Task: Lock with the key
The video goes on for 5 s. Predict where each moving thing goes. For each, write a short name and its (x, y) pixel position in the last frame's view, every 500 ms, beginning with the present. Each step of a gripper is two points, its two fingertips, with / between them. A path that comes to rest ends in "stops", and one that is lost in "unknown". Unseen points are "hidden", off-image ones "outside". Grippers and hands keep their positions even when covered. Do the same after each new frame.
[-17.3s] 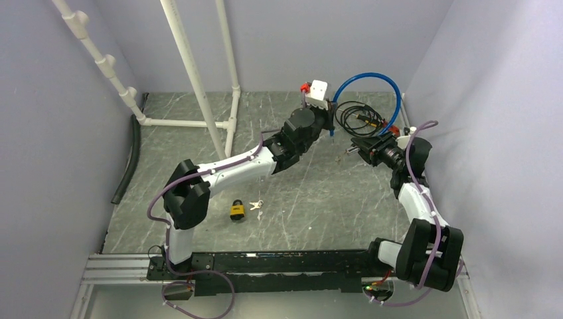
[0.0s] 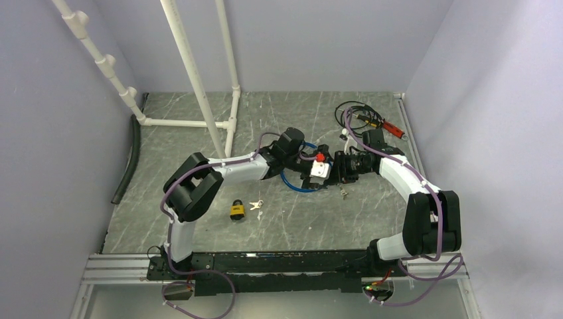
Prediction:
blue cable lock: (307, 167) (308, 168) (310, 168) (300, 175) (293, 184) (292, 193) (293, 194) (294, 195) stops
small dark metal key: (344, 191) (346, 190) (347, 189) (341, 190) (339, 180) (348, 156) (352, 156) (356, 157) (360, 157) (365, 157) (369, 158)
robot's left gripper: (334, 163)/(327, 188) (335, 165)/(329, 189) (335, 167)/(331, 183) (325, 168)/(323, 184) (321, 163)/(321, 175) (312, 155)/(310, 174) (335, 144)/(335, 160) (338, 161)/(338, 161) (349, 148)/(349, 149) (352, 153)/(352, 155) (354, 156)/(354, 158)
robot's right gripper: (325, 182)/(329, 182) (325, 184)/(329, 184) (328, 178)/(333, 178) (344, 166)/(353, 166) (341, 180)/(351, 177) (350, 167)/(359, 164) (376, 147)/(386, 145) (377, 154)/(386, 151) (376, 160)/(384, 150) (377, 163)/(383, 150) (376, 164)/(379, 153)

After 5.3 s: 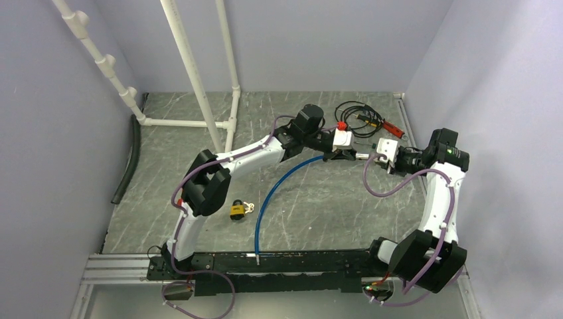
blue cable lock: (297, 197) (297, 198) (297, 198) (297, 199) (297, 199) (297, 199) (297, 200) (297, 201) (297, 201) (293, 204) (289, 206)
robot's left gripper: (355, 156)/(355, 158) (354, 160)/(354, 162) (356, 162)/(356, 164) (355, 160)/(355, 161) (353, 163)/(353, 164) (351, 157)/(351, 158) (351, 156)/(351, 158) (349, 162)/(349, 163) (350, 163)/(350, 164) (349, 167)/(349, 168) (350, 170)/(349, 171)
robot's right gripper: (376, 162)/(377, 158) (374, 165)/(375, 162) (373, 173)/(377, 159) (373, 166)/(374, 161) (366, 165)/(367, 162) (368, 163)/(368, 160) (376, 174)/(380, 157) (378, 162)/(380, 151) (373, 161)/(373, 154) (371, 164)/(371, 164) (369, 168)/(369, 168)

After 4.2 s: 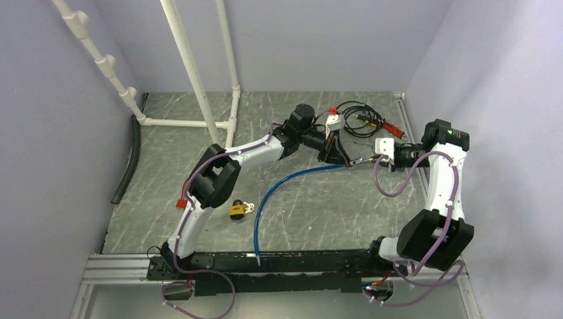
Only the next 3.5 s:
blue cable lock: (297, 202) (291, 205) stops
robot's right gripper: (371, 162)/(371, 159) (370, 166)/(370, 165) (370, 169)/(370, 168) (371, 169)/(370, 168) (375, 167)/(373, 147) (370, 177)/(369, 154) (365, 179)/(363, 161) (366, 175)/(365, 169)

